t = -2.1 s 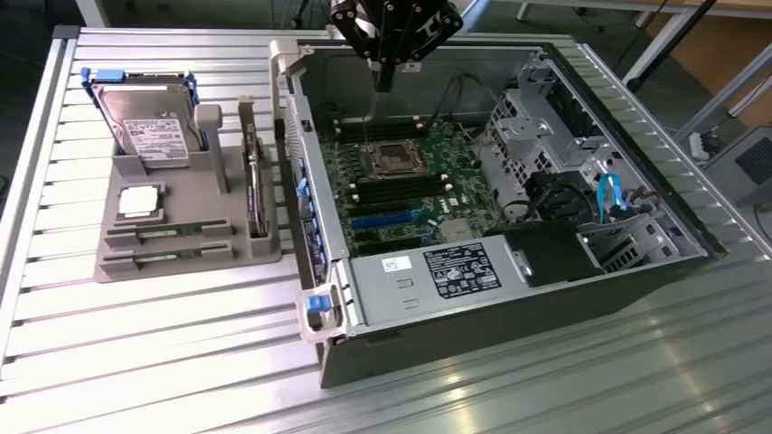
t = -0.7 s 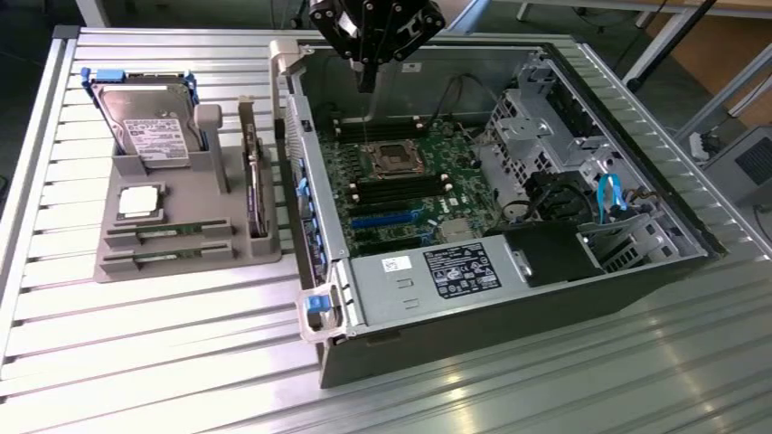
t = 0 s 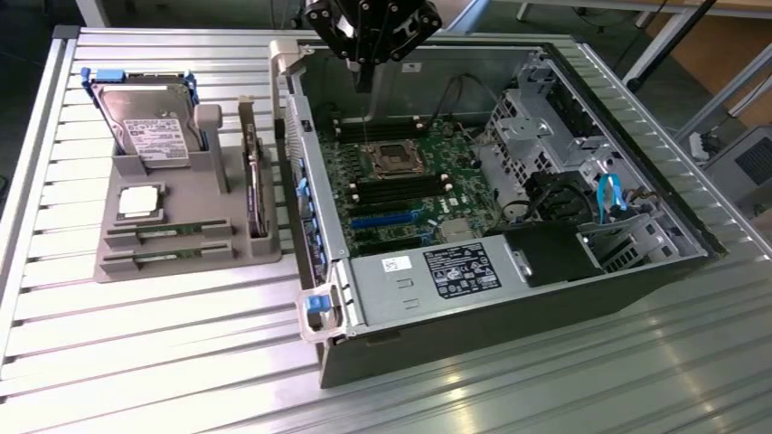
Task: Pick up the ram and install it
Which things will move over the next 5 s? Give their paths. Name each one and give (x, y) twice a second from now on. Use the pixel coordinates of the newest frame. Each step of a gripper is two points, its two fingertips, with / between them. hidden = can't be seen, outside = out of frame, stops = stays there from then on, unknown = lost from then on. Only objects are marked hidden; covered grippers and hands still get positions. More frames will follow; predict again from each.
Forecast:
gripper: (364, 87)/(364, 87) (351, 87)/(351, 87) (349, 87)/(349, 87) (346, 87)/(346, 87) (342, 87)/(342, 87) (338, 87)/(338, 87) (335, 88)/(335, 88) (331, 88)/(331, 88) (327, 88)/(327, 88) (325, 88)/(324, 88) (321, 88)/(321, 88)

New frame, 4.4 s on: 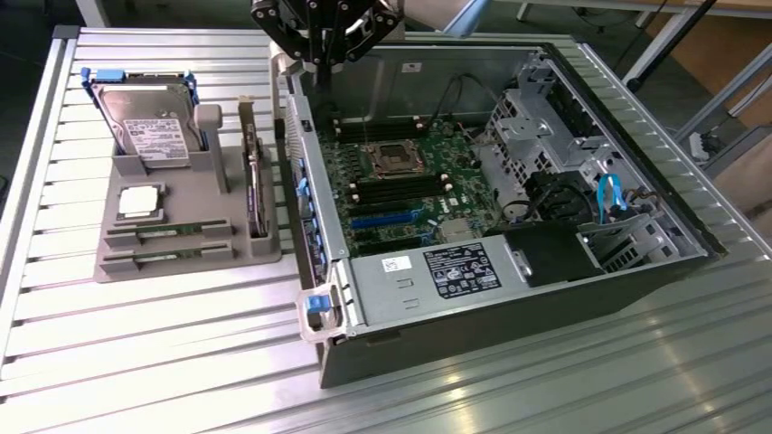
gripper: (325, 88)/(325, 88) (322, 88)/(322, 88) (318, 88)/(317, 88) (315, 88)/(315, 88) (311, 88)/(311, 88) (307, 88)/(307, 88) (303, 89)/(303, 89) (299, 89)/(299, 89) (295, 89)/(294, 89) (289, 89)/(288, 89) (284, 89)/(284, 89)

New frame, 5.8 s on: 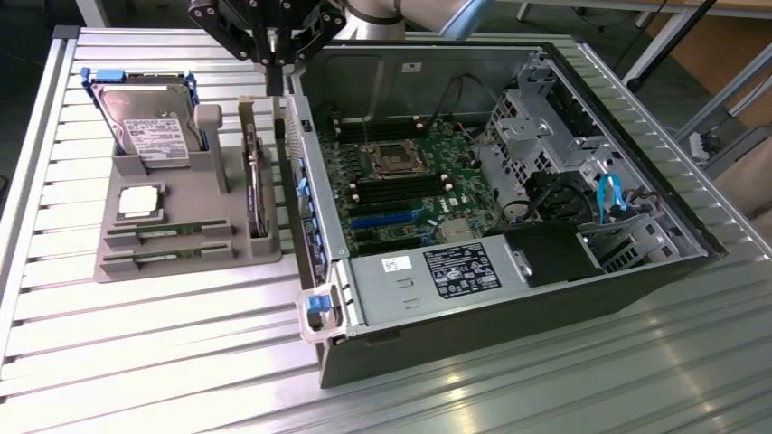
gripper: (279, 89)/(279, 89) (276, 89)/(276, 89) (274, 89)/(274, 89) (271, 89)/(271, 89) (269, 90)/(269, 90) (266, 90)/(266, 90) (263, 90)/(263, 90) (260, 90)/(260, 90) (257, 90)/(257, 90) (254, 90)/(254, 90) (250, 90)/(250, 90)

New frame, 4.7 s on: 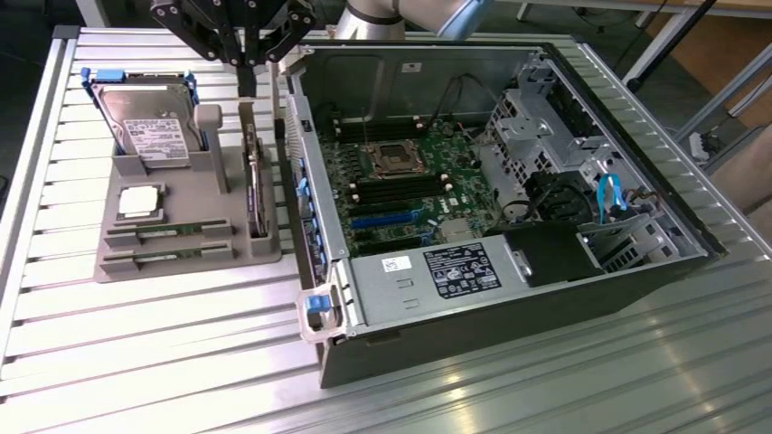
gripper: (252, 90)/(252, 90) (249, 90)/(248, 90) (245, 90)/(244, 90) (241, 90)/(240, 90) (237, 90)/(237, 90) (233, 91)/(233, 91) (230, 91)/(230, 91) (227, 91)/(227, 91) (224, 91)/(223, 91) (220, 91)/(220, 91) (217, 91)/(217, 91)

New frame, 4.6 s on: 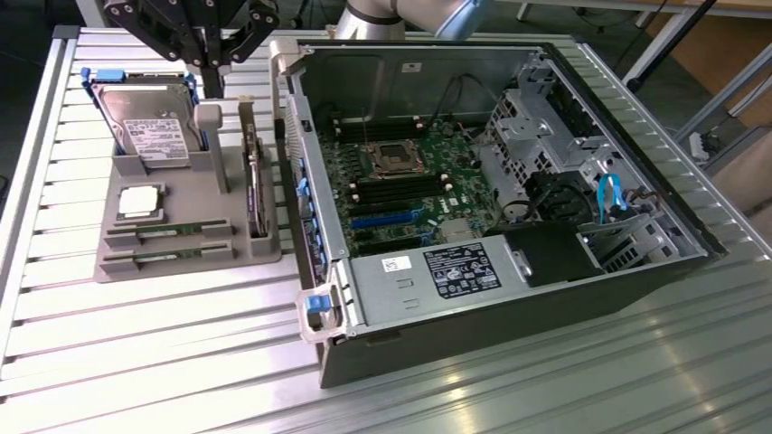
gripper: (220, 91)/(219, 91) (216, 91)/(216, 91) (214, 91)/(213, 91) (210, 91)/(210, 91) (207, 91)/(207, 91) (205, 91)/(205, 91) (203, 91)/(202, 91) (200, 92)/(200, 92) (198, 92)/(198, 92) (194, 92)/(194, 92) (191, 92)/(191, 92)

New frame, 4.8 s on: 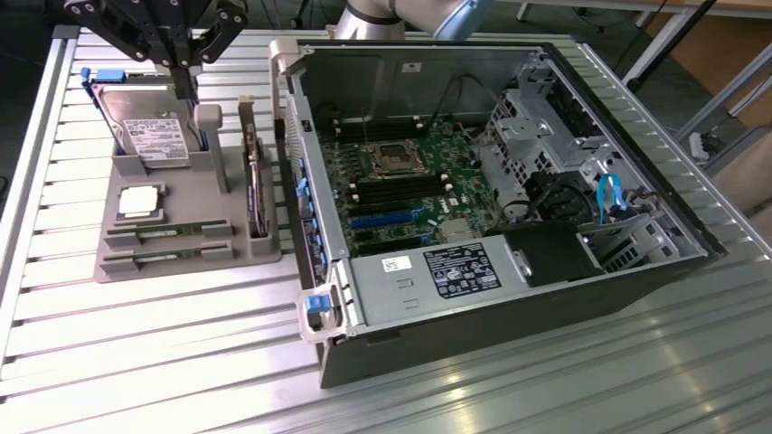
gripper: (192, 92)/(192, 92) (189, 92)/(189, 92) (184, 92)/(184, 92) (177, 92)/(177, 92) (169, 92)/(169, 92) (164, 93)/(164, 93) (164, 93)/(164, 93) (164, 93)/(164, 93) (164, 95)/(164, 95) (164, 99)/(164, 99) (164, 104)/(163, 104)

